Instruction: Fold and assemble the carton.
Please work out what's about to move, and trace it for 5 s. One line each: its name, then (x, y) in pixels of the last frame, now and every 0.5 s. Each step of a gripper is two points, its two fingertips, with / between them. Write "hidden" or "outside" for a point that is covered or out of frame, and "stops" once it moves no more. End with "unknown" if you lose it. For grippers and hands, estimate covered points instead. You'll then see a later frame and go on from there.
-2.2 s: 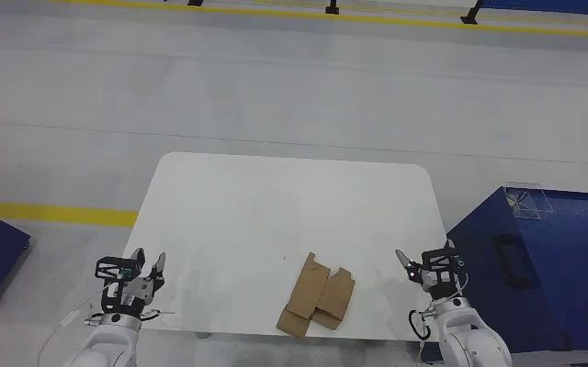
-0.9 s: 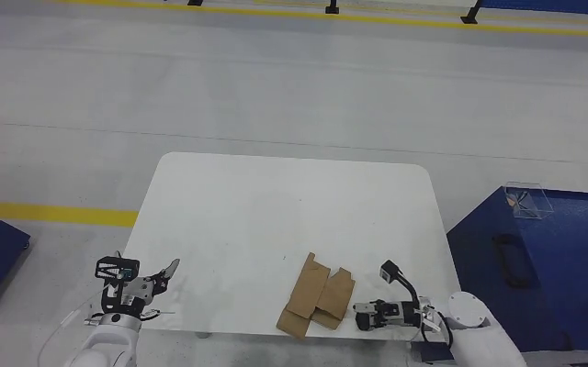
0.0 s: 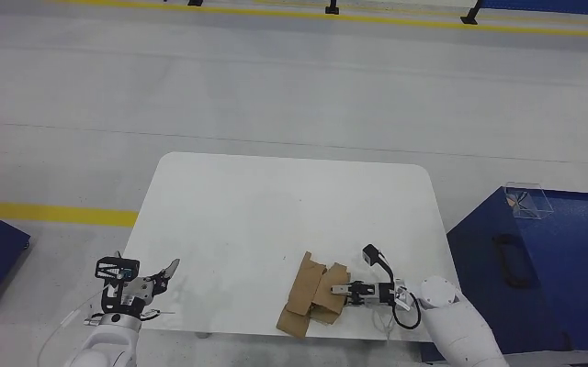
brown cardboard carton: (312, 294) (315, 263) (312, 242) (322, 239) (372, 248) (423, 257) (370, 168) (368, 178) (396, 227) (359, 233) (393, 191)
robot's right gripper: (331, 288)/(333, 295) (334, 251)/(334, 252) (342, 251)/(341, 250) (352, 252)/(352, 251) (352, 252)/(352, 251) (455, 222)/(453, 223) (350, 185)/(349, 186) (379, 168)/(379, 169) (443, 234)/(442, 233) (390, 255)/(389, 254) (407, 221)/(407, 221)

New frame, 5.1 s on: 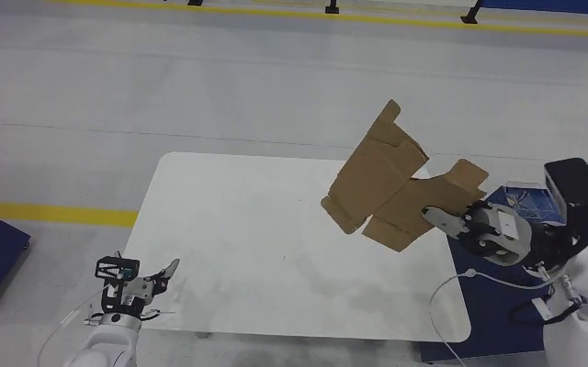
brown cardboard carton: (400, 183) (452, 160) (413, 153) (416, 174) (420, 195) (384, 228) (349, 260) (344, 247) (360, 202) (383, 217) (336, 273)
robot's right gripper: (421, 210)/(421, 209) (481, 185)/(482, 184) (439, 174)/(440, 173) (381, 227)/(381, 227) (442, 210)/(443, 209) (396, 269)/(395, 268) (367, 283)/(367, 283) (460, 244)/(458, 244) (370, 223)/(370, 224) (400, 217)/(399, 218) (363, 283)/(362, 283)

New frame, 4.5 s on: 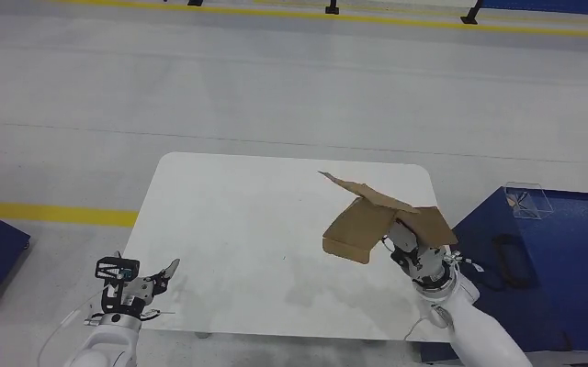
brown cardboard carton: (383, 217) (336, 273) (322, 284) (302, 303) (290, 313) (291, 317) (289, 317) (278, 253) (302, 264) (313, 272) (313, 273)
robot's left gripper: (121, 253)/(181, 261) (121, 253)/(181, 261) (125, 254)/(184, 263) (219, 280)/(222, 274) (259, 316)/(257, 312) (271, 316)/(271, 316) (271, 318)/(271, 318) (258, 261)/(257, 261) (287, 267)/(286, 266) (290, 270)/(290, 270) (292, 272)/(292, 271)
robot's right gripper: (400, 217)/(399, 218) (363, 283)/(362, 283) (345, 290)/(345, 290) (327, 305)/(327, 305) (312, 314)/(312, 314) (312, 314)/(311, 314) (330, 315)/(308, 311) (360, 293)/(349, 257) (333, 322)/(335, 264) (316, 309)/(316, 281) (305, 307)/(305, 290)

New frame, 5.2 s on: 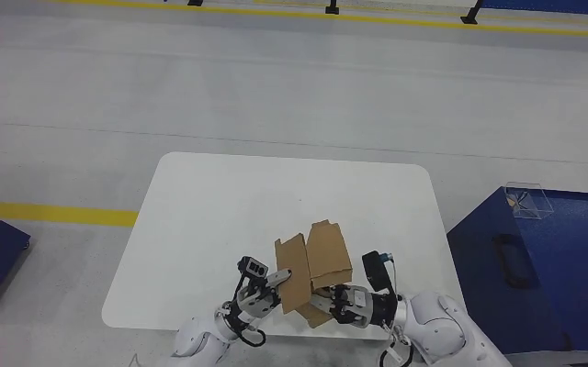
brown cardboard carton: (312, 272) (315, 285) (312, 317) (311, 326) (310, 328) (311, 325) (313, 316) (313, 310) (308, 313) (307, 321) (309, 321)
robot's left gripper: (292, 271)/(292, 270) (245, 252)/(208, 237) (254, 250)/(208, 237) (298, 282)/(260, 251) (301, 287)/(264, 253) (301, 287)/(264, 253) (285, 277)/(269, 260) (246, 290)/(277, 292) (251, 302)/(287, 305) (251, 298)/(292, 305) (256, 305)/(299, 313)
robot's right gripper: (306, 296)/(306, 295) (315, 294)/(315, 294) (312, 335)/(312, 334) (316, 345)/(316, 344) (315, 342)/(315, 341) (315, 341)/(315, 341) (317, 330)/(317, 329) (320, 321)/(320, 321) (312, 323)/(312, 322) (309, 330)/(309, 330) (310, 330)/(310, 329)

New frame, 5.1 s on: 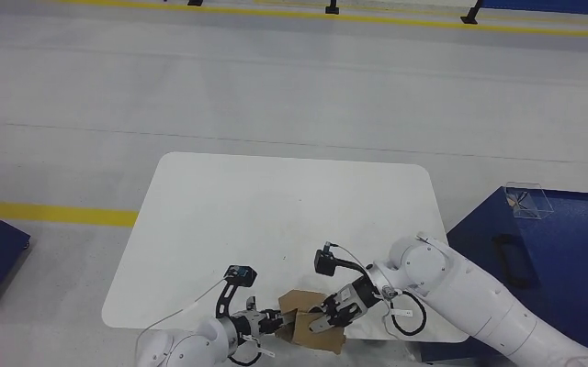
brown cardboard carton: (310, 321) (302, 321) (305, 322) (302, 321) (299, 312) (302, 308) (304, 293) (309, 265) (311, 251) stops
robot's left gripper: (259, 306)/(300, 314) (261, 306)/(301, 314) (272, 308)/(303, 315) (290, 311)/(290, 311) (289, 304)/(289, 304) (294, 300)/(294, 300) (294, 297)/(294, 297) (310, 289)/(310, 289) (319, 268)/(319, 267) (322, 262)/(322, 261) (323, 260)/(323, 259)
robot's right gripper: (310, 330)/(310, 330) (311, 332)/(311, 331) (312, 333)/(311, 333) (314, 333)/(314, 332) (330, 284)/(333, 258) (341, 287)/(342, 249) (344, 272)/(350, 237) (357, 257)/(364, 228) (353, 250)/(374, 225) (339, 266)/(357, 239) (338, 263)/(351, 237)

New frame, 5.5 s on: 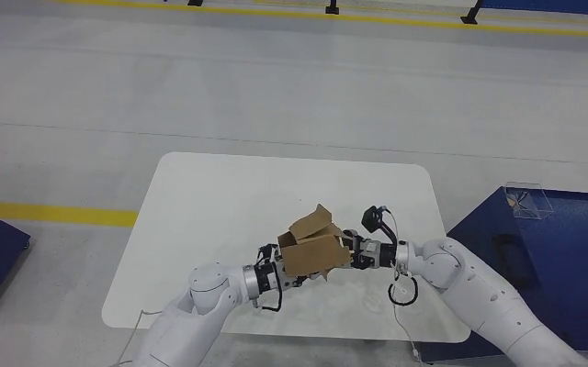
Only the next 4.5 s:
brown cardboard carton: (313, 245) (309, 245) (309, 250) (317, 266) (321, 273) (321, 271) stops
robot's left gripper: (324, 260)/(324, 260) (318, 259)/(318, 258) (319, 265)/(318, 265) (326, 284)/(326, 283) (328, 289)/(328, 288) (326, 280)/(326, 280) (331, 283)/(331, 283) stops
robot's right gripper: (331, 264)/(343, 237) (339, 263)/(349, 232) (337, 267)/(350, 236) (338, 259)/(356, 234) (340, 256)/(357, 231) (363, 247)/(378, 221) (340, 262)/(356, 233) stops

